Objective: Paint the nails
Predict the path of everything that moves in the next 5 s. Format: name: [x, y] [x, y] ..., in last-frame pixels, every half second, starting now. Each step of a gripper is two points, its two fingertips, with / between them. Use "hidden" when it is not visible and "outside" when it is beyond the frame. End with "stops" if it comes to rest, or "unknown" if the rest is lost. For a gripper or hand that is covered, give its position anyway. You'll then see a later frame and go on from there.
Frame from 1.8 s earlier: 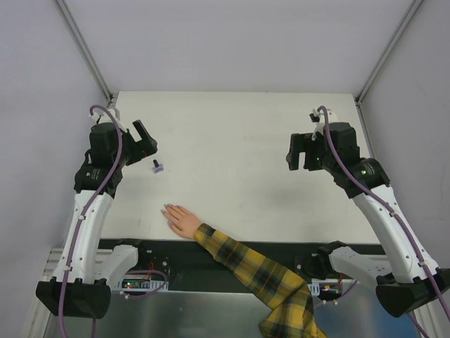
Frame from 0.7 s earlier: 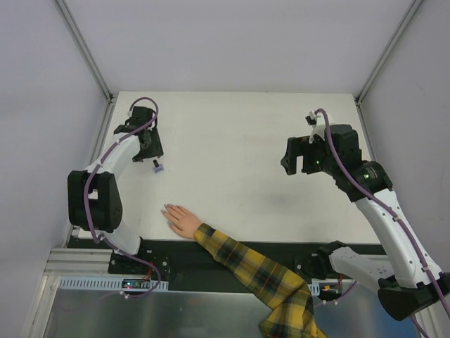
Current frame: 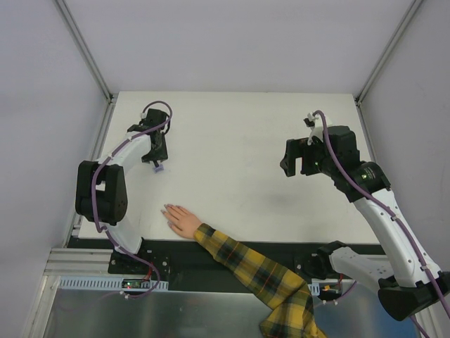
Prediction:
purple nail polish bottle: [158, 168] [158, 168] [158, 168] [177, 167] [194, 172] [202, 177] [202, 178] [205, 177] [216, 177] [227, 176] [226, 175]
black nail polish brush cap: [155, 163] [155, 163] [156, 162] [174, 161] [189, 166] [196, 171] [196, 172] [199, 170] [211, 168] [222, 165] [221, 165]
robot's left gripper: [150, 161]/[160, 160] [151, 161]/[159, 161] [154, 161]/[157, 161] [169, 163]/[172, 162] [191, 164]/[194, 163] [195, 170]/[198, 169] [195, 169]/[198, 168] [191, 166]/[203, 163] [204, 148]/[210, 155] [215, 151]/[214, 166] [224, 154]/[223, 165]
robot's right gripper: [282, 164]/[307, 158] [281, 164]/[307, 158] [280, 165]/[305, 159] [268, 168]/[290, 159] [223, 181]/[235, 163] [203, 183]/[210, 167] [200, 181]/[201, 179] [202, 181]/[204, 178] [218, 177]/[219, 174] [223, 181]/[223, 178] [222, 181]/[222, 178]

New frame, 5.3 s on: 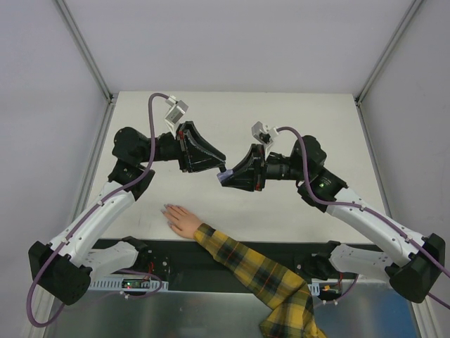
purple nail polish bottle: [226, 175] [224, 175] [221, 176] [218, 172] [210, 157] [218, 155] [220, 156] [220, 158] [219, 158] [217, 157] [210, 152]
black nail polish brush cap: [221, 166] [220, 165] [218, 167] [215, 163] [206, 149] [213, 146] [216, 145] [215, 146] [214, 146] [212, 145] [207, 141]
robot's left gripper: [226, 156]/[225, 161] [226, 159]/[225, 161] [223, 160]/[223, 162] [222, 152]/[223, 154] [205, 142]/[208, 142] [193, 141]/[209, 148] [212, 143]/[220, 155] [219, 148]/[220, 151] [218, 147]/[221, 153] [216, 145]/[218, 148] [210, 140]/[212, 141]
robot's right gripper: [222, 181]/[222, 178] [220, 180]/[220, 177] [217, 182]/[218, 172] [215, 173]/[216, 170] [208, 159]/[211, 155] [215, 163]/[217, 159] [216, 163]/[216, 160] [216, 163]/[216, 160] [215, 163]/[215, 160] [214, 164]/[214, 161] [208, 153]/[211, 150]

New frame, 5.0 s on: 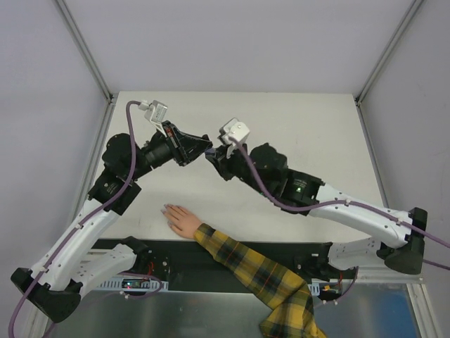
purple nail polish bottle: [210, 152] [214, 154] [216, 159] [220, 167] [215, 159] [210, 149] hidden [223, 160] [223, 158] hidden hidden
black nail polish brush cap: [207, 141] [202, 143] [211, 150] [216, 156] [211, 148] [205, 139] hidden [217, 150] [219, 147] [210, 141] [201, 136]
robot's left gripper: [210, 140]/[212, 141] [200, 138]/[208, 139] [200, 135]/[212, 144] [217, 144]/[218, 151] [217, 149]/[218, 152] [208, 136]/[209, 137] [200, 139]/[216, 144] [213, 138]/[219, 148] [221, 146]/[222, 152] [216, 144]/[217, 145] [204, 136]/[207, 137]
robot's right gripper: [208, 153]/[211, 150] [206, 149]/[209, 146] [217, 165]/[218, 162] [217, 171]/[217, 168] [214, 167]/[214, 164] [208, 148]/[212, 145] [208, 157]/[211, 153] [219, 168]/[220, 164] [219, 164]/[219, 160] [214, 157]/[216, 153] [209, 146]/[212, 143]

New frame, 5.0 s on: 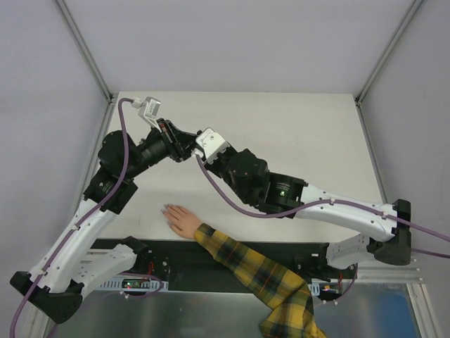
purple nail polish bottle: hidden [220, 152] [222, 159] [225, 147] [229, 144] [227, 156] [226, 166] [225, 161] [223, 156] stops
black nail polish brush cap: [200, 136] [215, 142] [220, 149] [222, 136] [227, 134] [223, 145] [222, 156] [222, 151] [220, 145] stops
robot's left gripper: [204, 136]/[207, 137] [208, 135]/[218, 143] [223, 144]/[224, 147] [226, 130]/[228, 130] [224, 131]/[239, 131] [207, 131]/[220, 138] [223, 146]/[225, 155] [225, 145]/[226, 145] [223, 142]/[225, 143] stops
robot's right gripper: [209, 146]/[212, 143] [217, 161]/[219, 158] [219, 165]/[219, 162] [223, 144]/[227, 141] [231, 141]/[235, 139] [221, 166]/[222, 162] [223, 171]/[223, 167] [222, 165]/[223, 161] [221, 159]/[223, 156] stops

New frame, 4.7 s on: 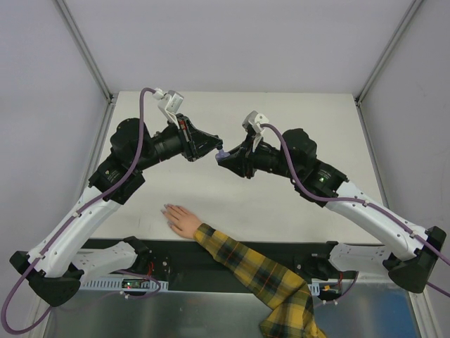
purple nail polish bottle: [222, 156] [222, 156] [222, 156] [221, 157] [222, 161] [229, 164] [248, 150] [263, 122] [276, 97] [275, 92] [275, 93]
black nail polish brush cap: [219, 143] [218, 143] [217, 143] [217, 142] [213, 140] [200, 146] [182, 171] [175, 182] [169, 192] [167, 196] [167, 197]
robot's left gripper: [221, 140]/[222, 140] [221, 139]/[222, 140] [221, 139]/[222, 140] [219, 137]/[220, 138] [217, 135]/[219, 136] [200, 139]/[202, 140] [178, 172]/[180, 172] [167, 181]/[169, 181] [168, 186]/[170, 186] [166, 193]/[168, 193] [167, 194]/[169, 193]
robot's right gripper: [219, 160]/[222, 157] [219, 161]/[221, 157] [219, 161]/[221, 157] [219, 162]/[221, 159] [218, 164]/[221, 161] [225, 168]/[228, 165] [245, 154]/[248, 151] [268, 113]/[271, 110] [272, 100]/[275, 99] stops

